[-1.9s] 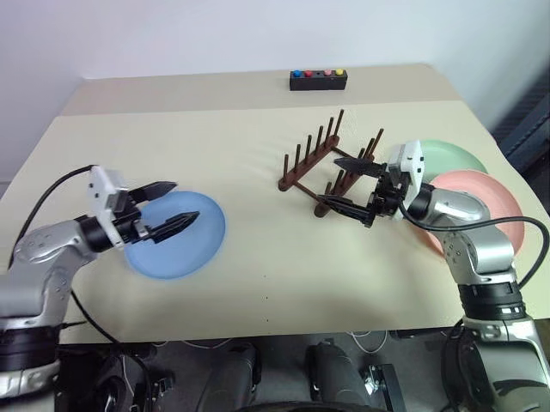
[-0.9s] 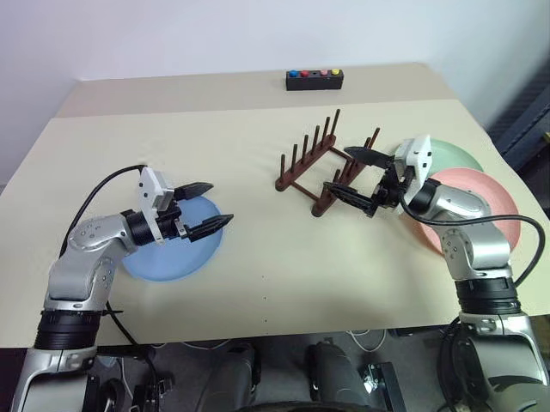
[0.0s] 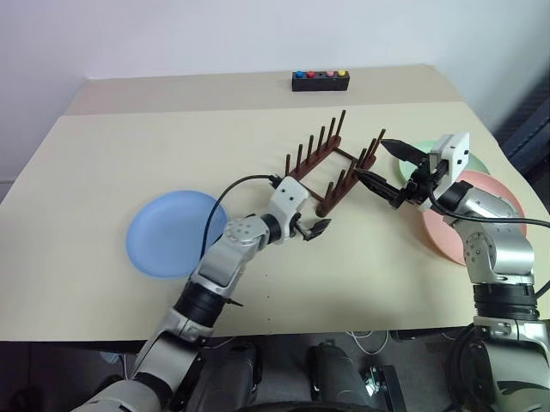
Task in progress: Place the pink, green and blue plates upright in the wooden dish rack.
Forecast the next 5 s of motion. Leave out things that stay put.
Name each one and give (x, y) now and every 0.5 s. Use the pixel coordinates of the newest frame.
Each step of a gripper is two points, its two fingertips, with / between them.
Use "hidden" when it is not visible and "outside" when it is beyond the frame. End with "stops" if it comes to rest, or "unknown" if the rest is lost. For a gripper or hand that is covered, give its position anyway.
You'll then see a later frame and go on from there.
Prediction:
wooden dish rack: (332, 167) (332, 167) (332, 167) (334, 167) (321, 164) (323, 176) (330, 190) (336, 205) (330, 226) (327, 221) (331, 213)
left gripper: (305, 194)/(332, 220) (313, 203)/(342, 225) (320, 204)/(349, 223) (326, 206)/(338, 214) (298, 202)/(306, 210) (291, 205)/(298, 217) (292, 210)/(297, 225) (292, 215)/(296, 233) (292, 224)/(293, 229) (292, 229)/(294, 235) (289, 216)/(290, 228)
right gripper: (380, 141)/(353, 168) (404, 155)/(379, 185) (411, 181)/(391, 212) (413, 185)/(393, 216) (427, 165)/(403, 196) (430, 167)/(407, 195) (428, 175)/(409, 202) (427, 184)/(411, 208) (401, 207)/(400, 211) (395, 208)/(393, 212) (397, 205)/(396, 209)

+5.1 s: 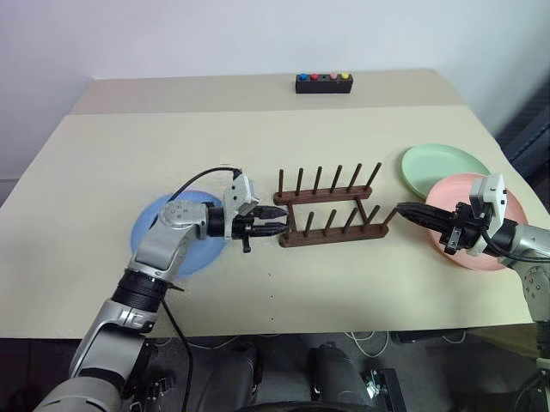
wooden dish rack: (332, 211) (332, 211) (332, 211) (330, 201) (328, 189) (327, 177) (324, 170) (321, 166) (321, 165) stops
left gripper: (288, 213)/(290, 227) (270, 183)/(285, 213) (286, 245)/(287, 248) (289, 245)/(290, 248) (288, 227)/(290, 230) (287, 209)/(290, 211) (285, 201)/(288, 203) (284, 197)/(286, 199) (280, 203)/(282, 206) (238, 165)/(253, 194) (255, 187)/(253, 232)
right gripper: (397, 204)/(396, 209) (397, 203)/(396, 208) (400, 212)/(399, 215) (390, 215)/(388, 218) (373, 209)/(371, 212) (356, 203)/(354, 206) (352, 196)/(351, 198) (354, 191)/(352, 193) (366, 181)/(364, 184) (418, 175)/(395, 206) (453, 228)/(427, 256)

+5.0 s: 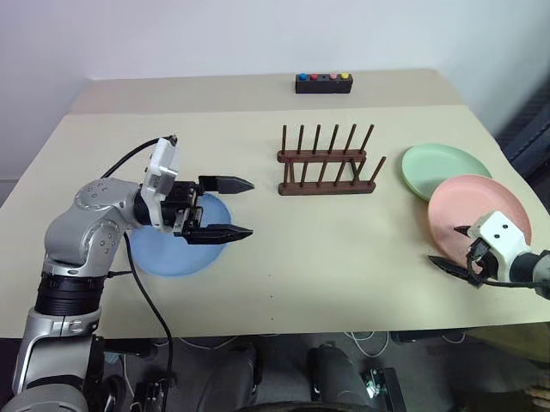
pink plate: (480, 222) (477, 214) (473, 205) (445, 160) (418, 134) (391, 108) (387, 121) (382, 127) stops
green plate: (447, 176) (451, 169) (446, 172) (442, 172) (443, 172) (443, 172) (443, 171) (441, 170) (437, 169) (439, 170) (457, 136)
left gripper: (255, 187)/(253, 232) (260, 191)/(257, 241) (258, 189)/(256, 238) (253, 183)/(258, 230) (245, 179)/(255, 225) (236, 176)/(253, 221) (240, 178)/(256, 222) (245, 181)/(261, 224) (277, 181)/(300, 217) (304, 189)/(329, 224) (308, 191)/(333, 226)
right gripper: (453, 228)/(427, 256) (450, 241)/(445, 246) (452, 230)/(446, 235) (442, 174)/(438, 177) (428, 137)/(424, 139) (414, 100)/(410, 101) (429, 116)/(417, 123) (450, 128)/(429, 141) (441, 164)/(421, 192) (421, 185)/(412, 200) (442, 148)/(435, 152)

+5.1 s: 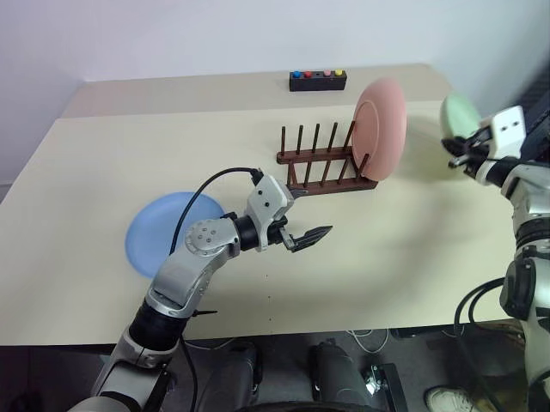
pink plate: (380, 129) (379, 129) (385, 130) (386, 130) (397, 129) (395, 128) (400, 129) (393, 129) stops
green plate: (462, 128) (457, 46) (389, 64) (365, 96) (355, 111) (352, 123) (350, 131) stops
left gripper: (308, 191)/(333, 227) (285, 176)/(311, 210) (255, 178)/(278, 212) (256, 179)/(279, 213) (259, 180)/(283, 215) (259, 179)/(283, 215) (262, 179)/(285, 215) (262, 179)/(286, 214) (180, 182)/(210, 197) (143, 204)/(169, 205) (146, 235)/(158, 228)
right gripper: (449, 138)/(442, 141) (472, 38)/(466, 38) (423, 52)/(418, 52) (388, 91)/(383, 91) (372, 106)/(367, 106) (368, 114)/(361, 115) (376, 98)/(362, 108) (393, 77)/(374, 98) (353, 134)/(348, 181) (336, 158)/(335, 210) (335, 158)/(334, 209)

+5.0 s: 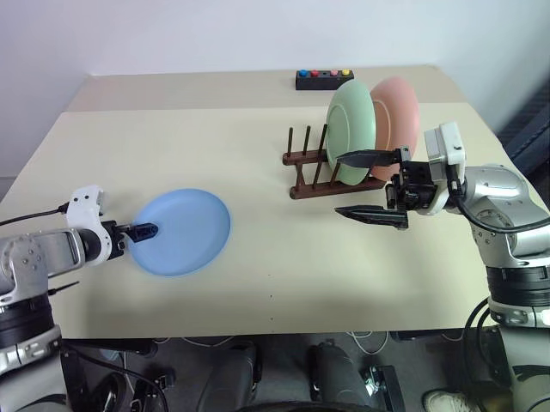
pink plate: (392, 129) (392, 129) (392, 129) (387, 127) (381, 125) stops
blue plate: (178, 233) (178, 233) (182, 227) (203, 164) (225, 86) (243, 76) (255, 69) (269, 53) (280, 62) (291, 72) (303, 93)
left gripper: (146, 235)/(158, 228) (144, 223)/(157, 219) (145, 218)/(148, 216) (164, 176)/(165, 173) (182, 125)/(180, 121) (189, 112)/(190, 105) (194, 105)/(200, 95) (182, 107)/(203, 98) (181, 129)/(206, 139) (180, 150)/(208, 181) (180, 158)/(209, 196)
right gripper: (335, 158)/(334, 209) (330, 155)/(327, 204) (338, 158)/(332, 205) (302, 166)/(292, 175) (260, 178)/(244, 138) (260, 162)/(248, 134) (264, 148)/(258, 135) (271, 120)/(268, 117) (286, 92)/(283, 91) (302, 64)/(297, 65) (312, 68)/(306, 69)

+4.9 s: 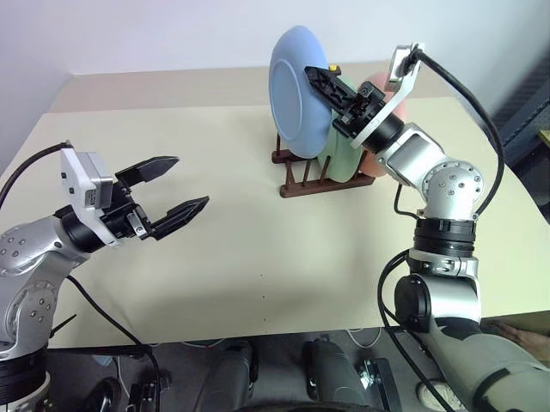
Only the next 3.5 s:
blue plate: (301, 92) (309, 97) (309, 98) (309, 98) (308, 98) (301, 133) stops
right gripper: (310, 67)/(305, 68) (317, 73)/(312, 74) (317, 76)/(312, 76) (316, 70)/(311, 71) (316, 65)/(311, 66) (312, 89)/(306, 89) (307, 68)/(295, 68) (371, 26)/(345, 39)

